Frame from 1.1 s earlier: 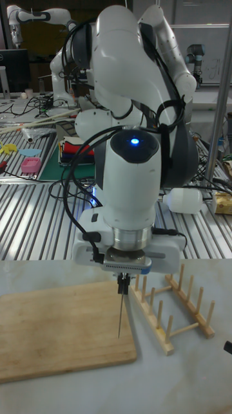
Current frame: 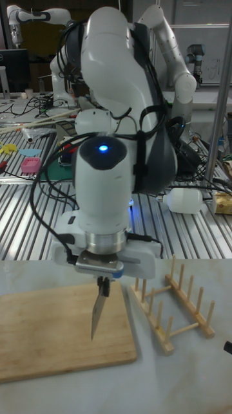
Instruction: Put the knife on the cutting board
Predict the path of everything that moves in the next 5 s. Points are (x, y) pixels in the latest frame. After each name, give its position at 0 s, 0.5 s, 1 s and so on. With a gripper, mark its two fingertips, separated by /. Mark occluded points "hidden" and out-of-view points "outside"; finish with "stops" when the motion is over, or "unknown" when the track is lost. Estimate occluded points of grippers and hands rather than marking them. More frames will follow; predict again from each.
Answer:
steel cleaver knife: (99, 305) (93, 315) (87, 323) (86, 326) (85, 328) (85, 331) (84, 333) (83, 335) (81, 336) (78, 338) (78, 338)
robot gripper: (101, 295)/(107, 297) (94, 305)/(99, 306) (89, 312)/(93, 313) (85, 313)/(96, 314) (81, 315)/(99, 316) (77, 316)/(102, 317) (73, 317)/(104, 319) (69, 319)/(107, 320) (65, 321)/(103, 323) (60, 324)/(98, 326) (59, 317)/(97, 319)

